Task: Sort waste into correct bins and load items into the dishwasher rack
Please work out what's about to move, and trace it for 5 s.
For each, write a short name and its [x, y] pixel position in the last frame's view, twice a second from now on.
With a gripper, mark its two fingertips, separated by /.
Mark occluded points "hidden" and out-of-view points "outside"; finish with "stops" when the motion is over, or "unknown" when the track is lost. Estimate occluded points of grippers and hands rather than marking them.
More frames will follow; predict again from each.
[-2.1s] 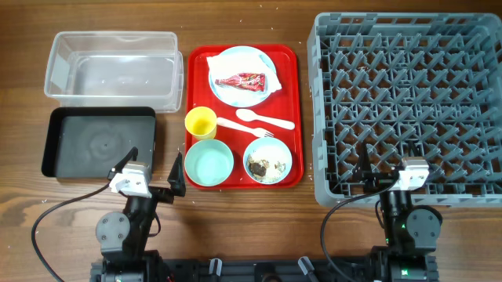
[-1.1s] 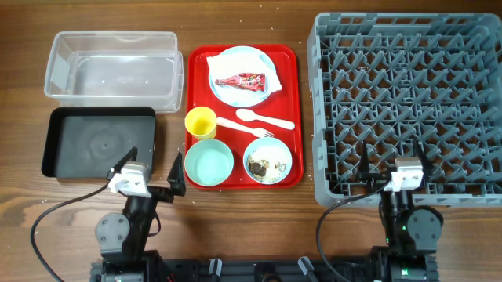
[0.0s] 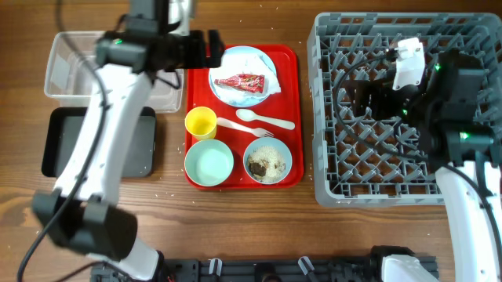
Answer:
red wrapper: [242, 82] [242, 82] [238, 86] [208, 64] [171, 74] [163, 76] hidden hidden [163, 76] stops
white napkin: [243, 76] [243, 76] [245, 80] [208, 68] [152, 75] [141, 76] stops
yellow cup: [201, 123] [201, 123] [201, 123] [201, 123] [201, 123] [201, 123] [201, 123] [200, 124] [198, 128] [243, 90] [267, 81]
robot's left gripper: [187, 51]/[226, 50] [228, 67]/[257, 82] [240, 80]/[240, 80] [188, 25]/[188, 25] [122, 60]/[150, 49] [163, 56]/[191, 50] [209, 101]/[229, 98] [198, 109]/[216, 106] [214, 126]/[214, 126] [251, 78]/[251, 78] [266, 78]/[266, 78]
robot's right gripper: [346, 84]/[387, 73] [343, 87]/[382, 82] [343, 88]/[382, 82] [343, 88]/[382, 82] [343, 88]/[382, 82] [343, 87]/[382, 82] [343, 87]/[381, 82] [341, 88]/[379, 85] [340, 86]/[378, 83] [311, 85]/[325, 70] [280, 100]/[281, 75]

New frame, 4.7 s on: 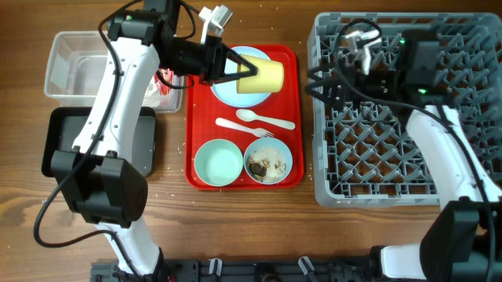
yellow cup: [260, 75] [272, 85] [299, 113] [325, 141] [351, 169] [346, 181] stops
light blue bowl: [267, 161] [267, 161] [267, 161] [267, 161] [267, 161] [267, 161] [267, 161] [267, 161] [267, 161] [267, 159] [262, 148]
rice and food scraps: [266, 164] [266, 164] [266, 164] [266, 164] [266, 164] [266, 164] [266, 164] [266, 164] [266, 164] [266, 162] [262, 152]
robot's left gripper: [256, 70]/[256, 70] [268, 79]/[268, 79] [251, 70]/[255, 65] [211, 78]/[224, 79] [206, 78]/[221, 79] [201, 78]/[217, 77] [234, 108]/[252, 110] [240, 131]/[255, 131] [272, 141]/[288, 144] [285, 156]/[291, 157] [287, 161]/[287, 161]
robot's right gripper: [302, 94]/[305, 75] [279, 95]/[279, 79] [323, 73]/[329, 72] [350, 147]/[374, 154] [343, 153]/[373, 162] [329, 96]/[360, 101] [318, 76]/[350, 79] [299, 85]/[331, 85] [327, 76]/[361, 79] [371, 67]/[404, 76] [371, 67]/[404, 76]

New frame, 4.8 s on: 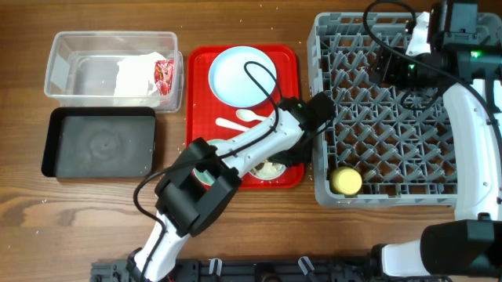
light blue bowl: [267, 157] [255, 134] [162, 103] [122, 121] [112, 115] [105, 110] [133, 109] [246, 117] [255, 139] [257, 143] [257, 143]
rice and food scraps: [266, 161] [256, 139] [159, 105] [111, 134] [108, 140] [107, 146] stops
robot's left gripper: [287, 161]/[288, 161] [276, 133]/[277, 133] [184, 90]/[184, 90] [129, 107]/[129, 106] [96, 99]/[96, 99] [93, 96]/[93, 96] [118, 91]/[118, 91] [264, 113]/[264, 113] [274, 145]/[284, 150] [209, 105]/[226, 101] [133, 97]/[159, 76]
robot's right gripper: [371, 67]/[404, 76] [371, 67]/[404, 76] [371, 66]/[404, 75] [371, 66]/[404, 75] [371, 66]/[404, 75] [370, 70]/[404, 78] [370, 68]/[404, 76] [370, 68]/[404, 76] [370, 68]/[404, 76] [310, 78]/[343, 77] [261, 125]/[279, 119]

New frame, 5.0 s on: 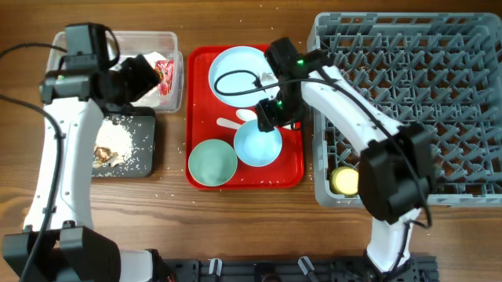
light blue bowl: [257, 143] [256, 136] [319, 31] [360, 19] [387, 16] [362, 35] [352, 41] stops
mint green bowl: [213, 162] [213, 162] [213, 162] [213, 162] [213, 162] [213, 162] [213, 162] [213, 162] [214, 162] [251, 117] [349, 75]
robot's left gripper: [133, 97]/[159, 76] [121, 100]/[151, 74] stops
robot's right gripper: [261, 125]/[279, 119] [275, 125]/[275, 125] [353, 27]/[353, 27] outside [407, 1]/[407, 1] [364, 19]/[384, 5] [319, 27]/[344, 5] [232, 112]/[260, 98] [233, 150]/[243, 148] [260, 127]/[260, 127] [455, 50]/[456, 50]

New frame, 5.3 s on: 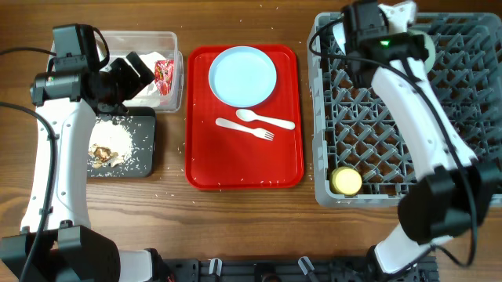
mint green bowl: [416, 52] [393, 65] [387, 68] [385, 69] [357, 99] [354, 102] stops
light blue plate: [242, 76] [242, 76] [242, 76] [242, 76] [242, 76] [242, 76] [242, 76] [241, 78] [252, 82] [338, 51] [424, 20]
white plastic spoon: [264, 119] [264, 119] [264, 119] [264, 119] [264, 119] [264, 119] [264, 119] [265, 120] [265, 124] [265, 128] [265, 132]
white plastic fork: [245, 128] [245, 128] [245, 128] [245, 128] [245, 128] [245, 128] [245, 128] [245, 129] [244, 132] [243, 143] [242, 154]
robot's right gripper: [430, 51]/[430, 51] [397, 62]/[398, 62] [401, 62]/[402, 62] [395, 66]/[396, 66] [341, 81]/[369, 64] [269, 66]/[306, 49] [254, 71]/[274, 73] [265, 86]/[277, 90] [267, 93]/[268, 93] [289, 56]/[289, 56] [495, 18]/[495, 19]

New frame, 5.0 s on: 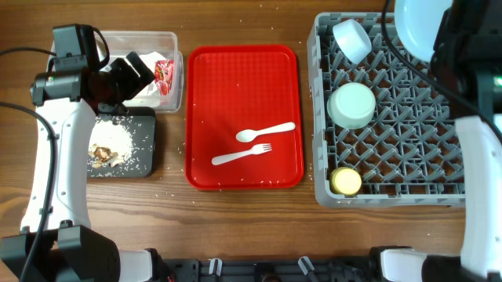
light blue plate: [424, 20] [409, 49] [405, 69] [406, 66] stops
white plastic spoon: [265, 132] [265, 132] [265, 132] [265, 132] [265, 132] [264, 131] [264, 129] [264, 119] [277, 112] [309, 113] [329, 114]
white plastic fork: [242, 154] [242, 154] [242, 154] [242, 154] [242, 154] [242, 154] [242, 154] [249, 161] [255, 167] stops
robot's right gripper: [495, 18]/[495, 19] [464, 34]/[464, 34] [434, 44]/[452, 38] [393, 39]/[444, 31] [302, 49]/[332, 46] [262, 100]/[281, 109] [264, 121]/[279, 129] [259, 120]/[261, 120] [290, 78]/[293, 78] [335, 76]/[339, 76] [318, 79]/[334, 76]

